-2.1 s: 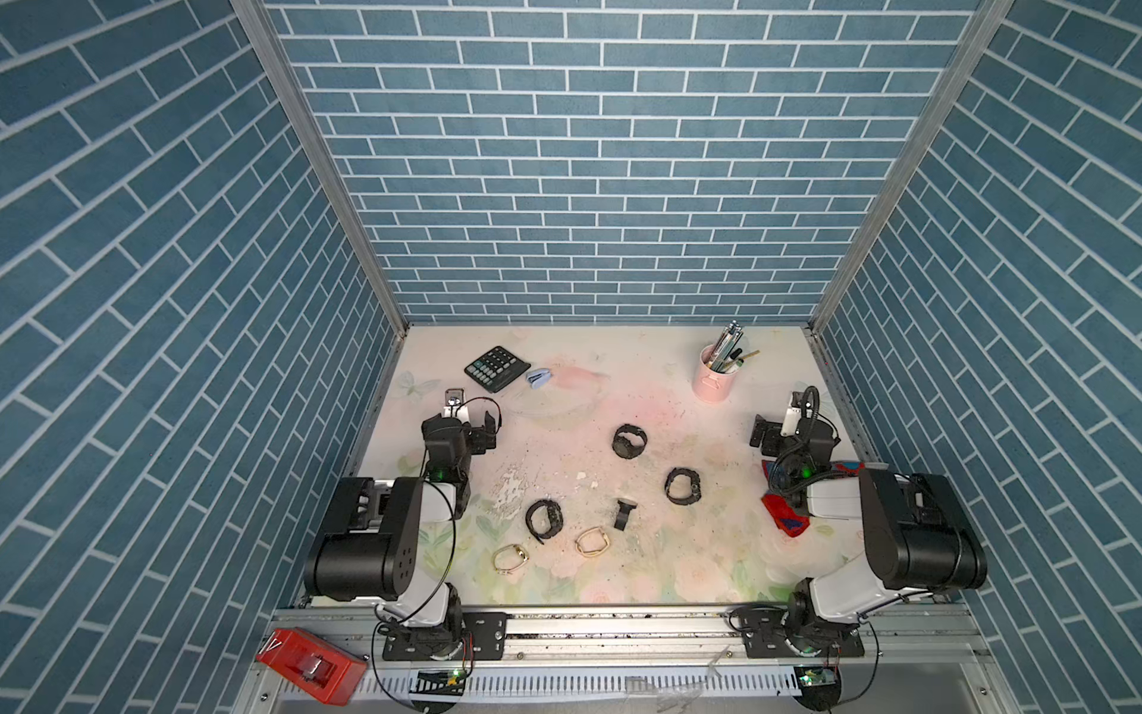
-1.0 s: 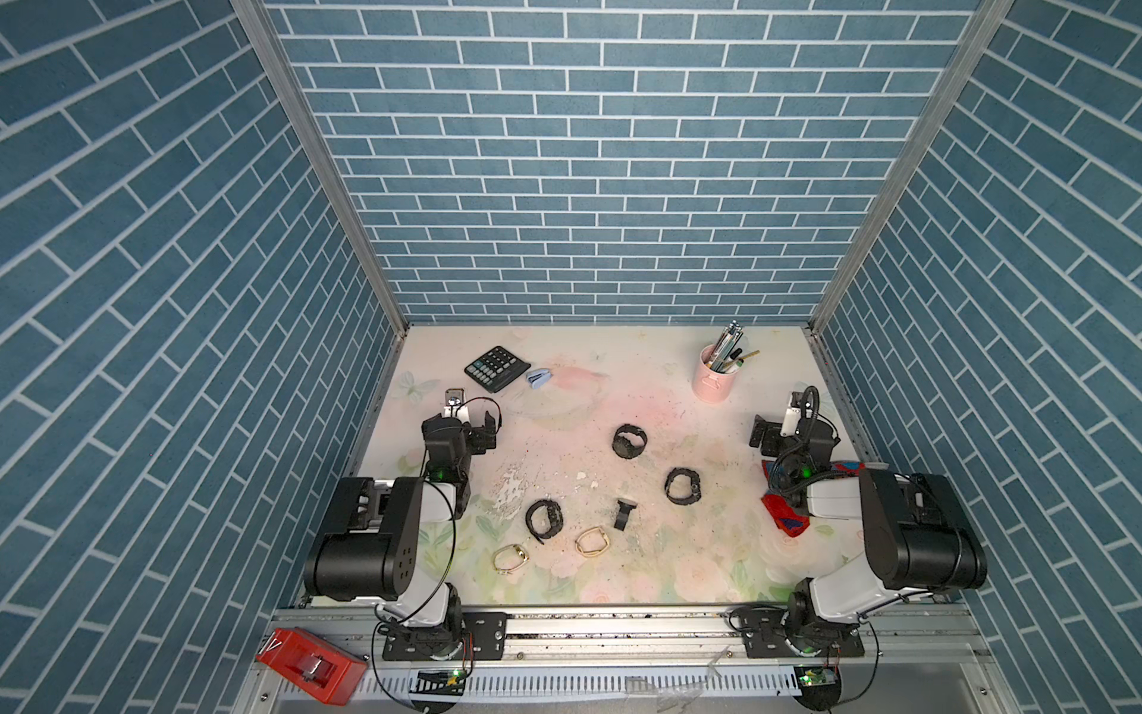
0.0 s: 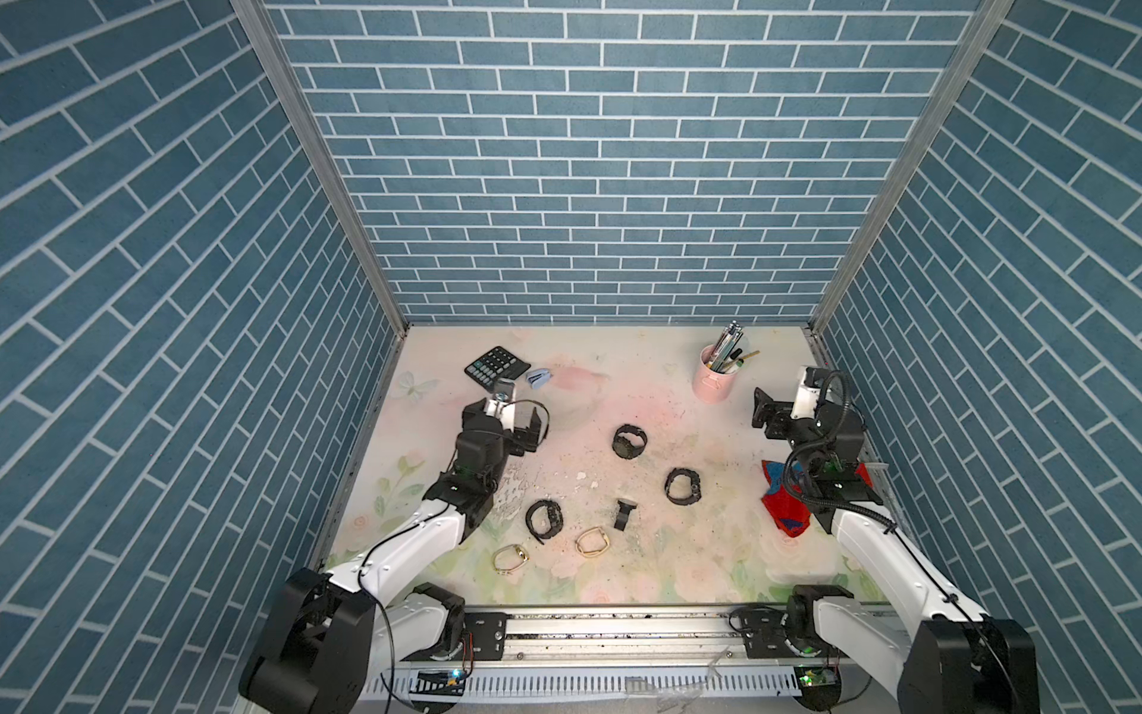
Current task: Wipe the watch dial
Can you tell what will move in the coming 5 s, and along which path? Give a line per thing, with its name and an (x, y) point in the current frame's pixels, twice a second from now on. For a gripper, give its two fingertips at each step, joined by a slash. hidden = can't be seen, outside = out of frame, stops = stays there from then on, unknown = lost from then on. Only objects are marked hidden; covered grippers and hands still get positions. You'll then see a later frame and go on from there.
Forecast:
black wristwatch: (628, 441) (628, 441) (628, 441) (628, 441) (628, 441) (628, 441) (626, 437) (626, 435) (631, 425) (641, 408) (650, 399)
left gripper: (471, 409)/(535, 412) (488, 427)/(552, 439) (486, 430)/(550, 438) (482, 431)/(547, 437) (476, 434)/(544, 437) (478, 434)/(544, 437) (478, 434)/(544, 437) (478, 434)/(544, 437) (486, 431)/(552, 436) (518, 424)/(573, 439) (578, 414)/(607, 450)
right gripper: (757, 391)/(816, 396) (696, 410)/(739, 411) (658, 416)/(686, 421) (645, 420)/(664, 428) (633, 425)/(648, 436) (631, 428)/(642, 434) (632, 427)/(640, 433) (633, 428)/(640, 433) (639, 419)/(645, 427) (652, 402)/(655, 413) (659, 390)/(663, 400)

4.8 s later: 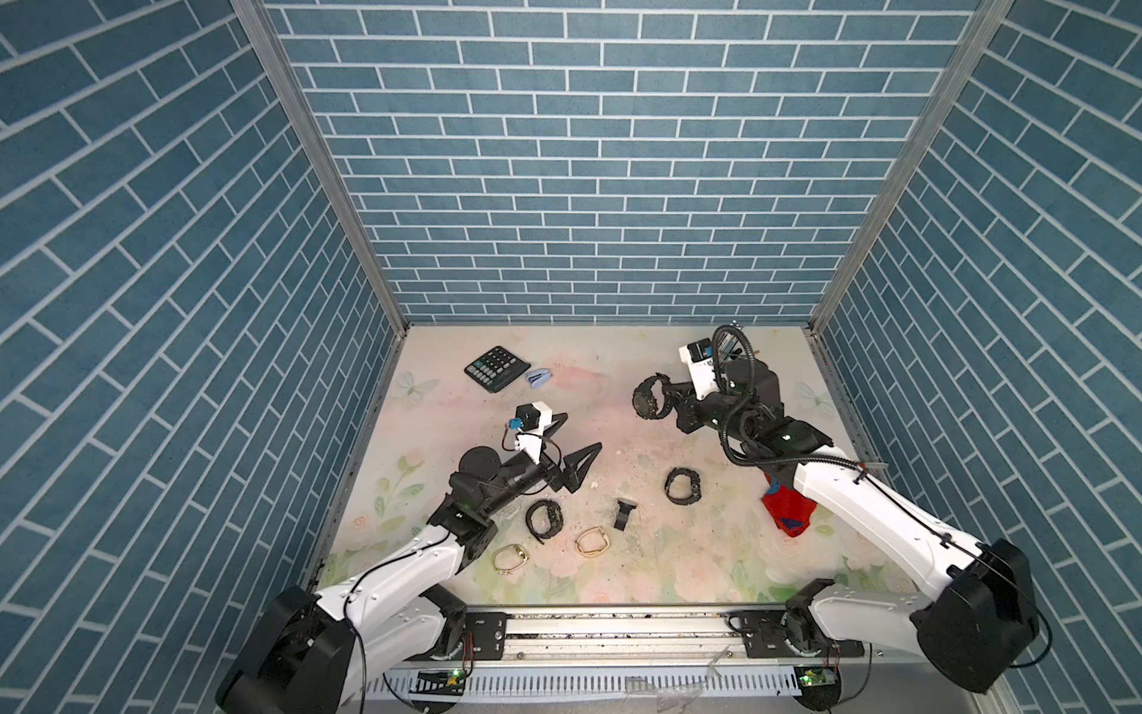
black wristwatch: (653, 396) (642, 403) (630, 407) (623, 408) (616, 413) (614, 417) (613, 418) (612, 419) (614, 419) (614, 423) (616, 434)
left gripper: (566, 416)/(600, 444) (603, 411)/(623, 461) (614, 416)/(628, 466) (617, 421)/(631, 462) (620, 425)/(632, 456) (621, 430)/(631, 450) (620, 433)/(629, 447) (619, 435)/(627, 446) (619, 436)/(626, 446) (617, 439)/(625, 448) (616, 446)/(623, 455)
right gripper: (664, 389)/(667, 400) (649, 391)/(653, 402) (635, 393)/(638, 403) (627, 394)/(631, 405) (620, 398)/(624, 410) (617, 400)/(621, 412) (616, 402)/(620, 415) (617, 405)/(620, 418) (619, 405)/(623, 421) (621, 409)/(625, 427) (623, 407)/(630, 430)

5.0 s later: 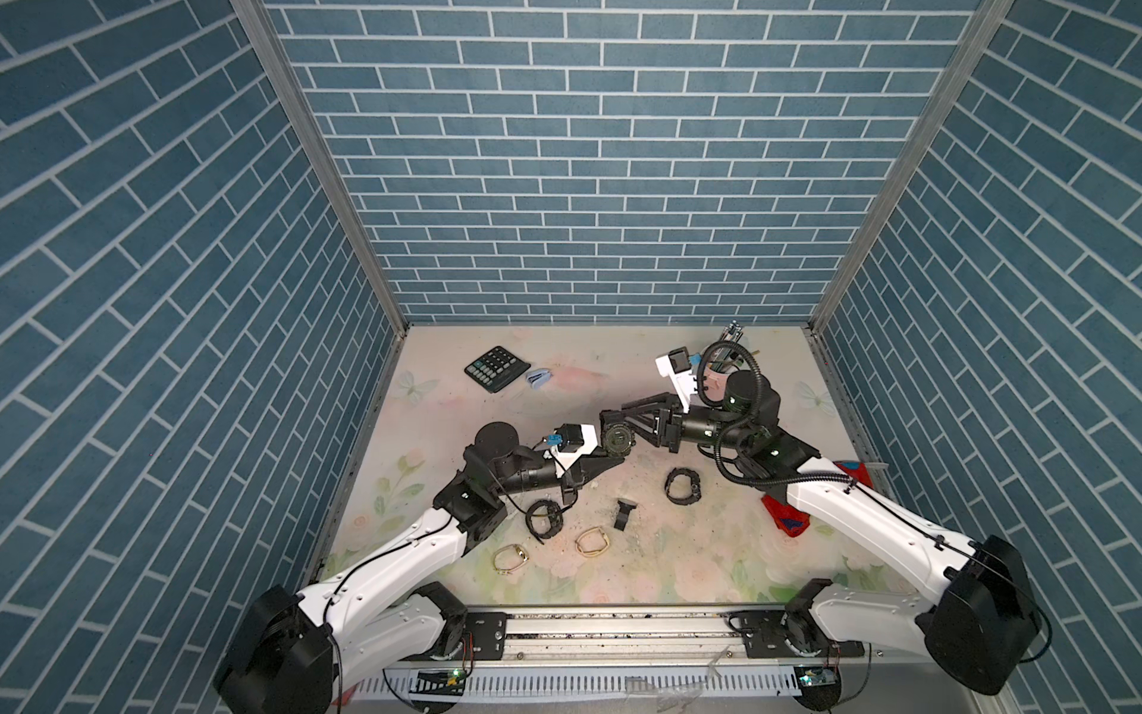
black wristwatch: (616, 434) (608, 441) (599, 445) (595, 446) (590, 444) (581, 443) (576, 441) stops
red and blue cloth: (807, 493) (807, 493) (807, 493) (805, 493) (799, 495) (796, 498) (790, 493) (749, 467) (708, 442) (689, 436) (688, 435)
left gripper: (616, 446)/(623, 455) (610, 443)/(617, 452) (601, 443)/(610, 452) (595, 442)/(604, 451) (590, 441)/(599, 450) (581, 439)/(590, 446) stops
right gripper: (623, 407)/(630, 430) (649, 409)/(669, 437) (692, 433)/(704, 464) (735, 456)/(746, 486) (772, 482)/(797, 505) (761, 486)/(788, 503) (765, 487)/(775, 494) (728, 459)/(736, 467) (692, 431)/(697, 439) (679, 425)/(682, 434) (685, 417)/(689, 434)

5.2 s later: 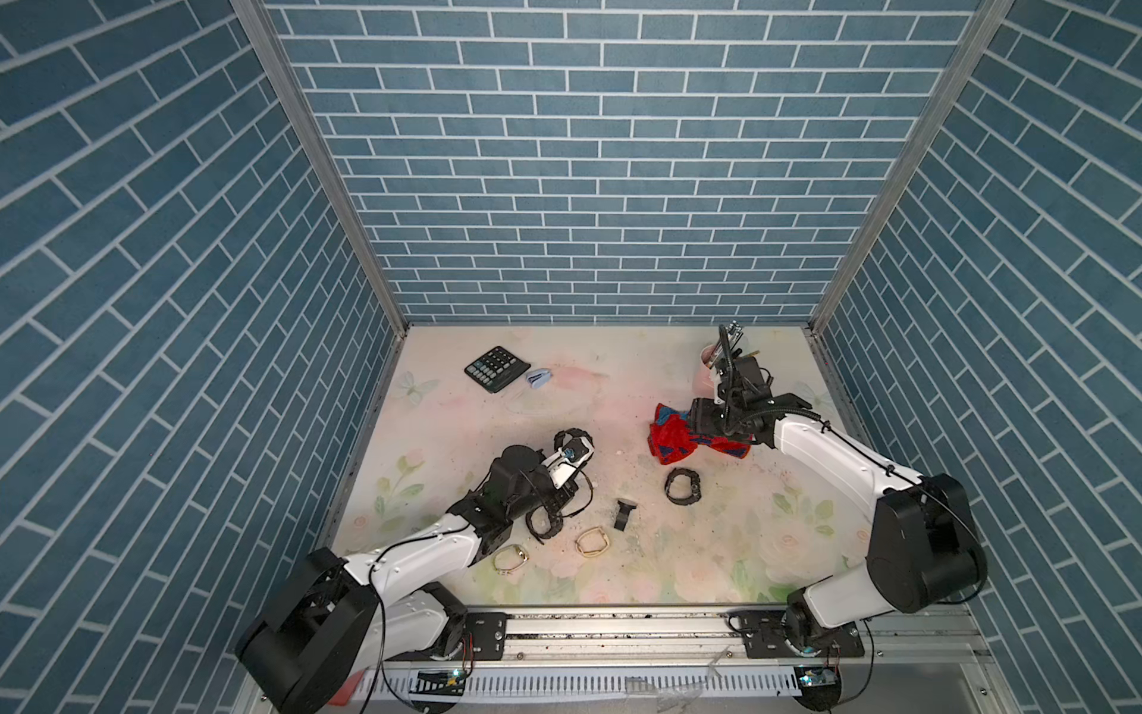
black wristwatch: (573, 444) (571, 441) (569, 441) (573, 443) (585, 455) (592, 453) stops
red and blue cloth: (689, 434) (689, 436) (689, 437) (689, 439) (678, 439) (666, 447) (655, 454) (648, 459) (646, 459) stops
left gripper: (575, 441)/(583, 448) (573, 437)/(582, 444) (571, 437)/(580, 444) (575, 439)/(583, 446) (587, 452)/(596, 459) (594, 451)/(602, 459) stops
right gripper: (689, 412)/(692, 434) (660, 416)/(667, 439) (648, 428)/(662, 446) (655, 441)/(664, 448) (657, 436)/(664, 444) (644, 440)/(651, 449) (632, 444)/(638, 453) (625, 446)/(630, 455) (624, 446)/(629, 455) (620, 447)/(625, 456) (612, 450)/(617, 459)

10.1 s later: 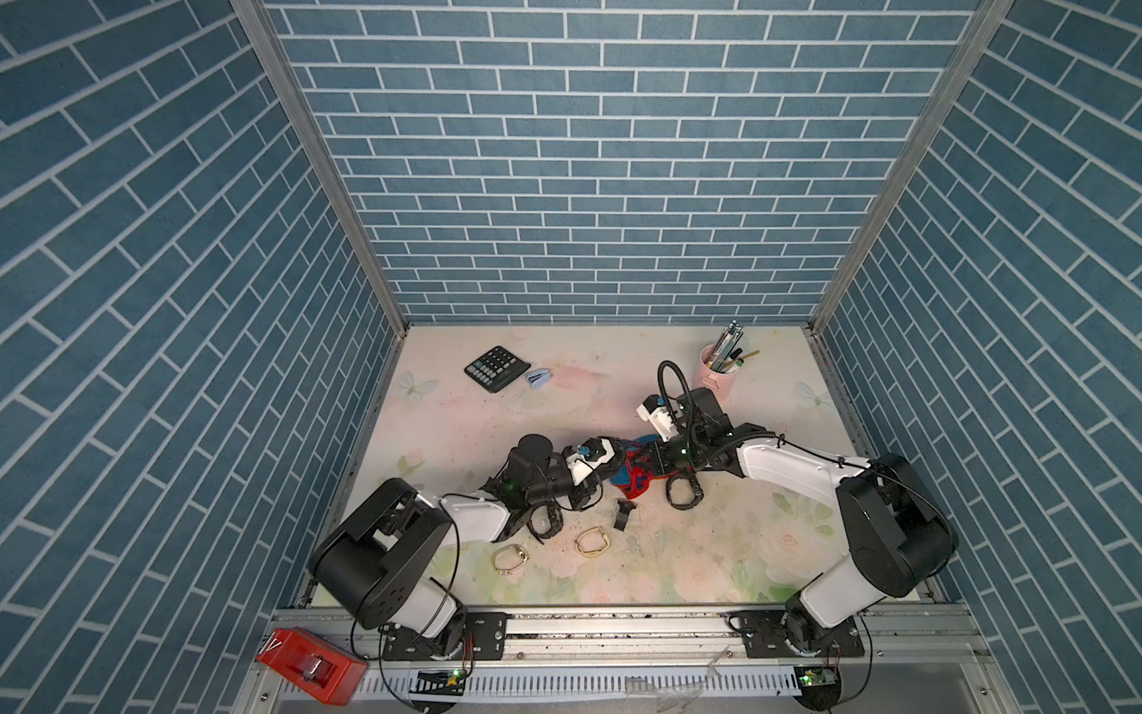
black wristwatch: (605, 453) (612, 432) (626, 454) (646, 486) (651, 499) (658, 503) (664, 498) (668, 481) (682, 435) (710, 414) (758, 425)
left gripper: (608, 455)/(616, 464) (612, 441)/(617, 450) (623, 465)/(626, 475) (639, 498)/(639, 509) (643, 509)/(643, 520) (648, 510)/(648, 523) (647, 499)/(652, 521) (637, 476)/(650, 515) (609, 436)/(632, 499) (575, 432)/(608, 478) (539, 427)/(587, 453)
right gripper: (635, 455)/(641, 464) (655, 453)/(658, 469) (655, 444)/(661, 470) (655, 439)/(658, 468) (641, 447)/(645, 483) (640, 462)/(650, 489) (642, 465)/(653, 483) (648, 453)/(658, 469) (679, 428)/(685, 442) (712, 411)/(717, 423) (758, 416)/(764, 428)

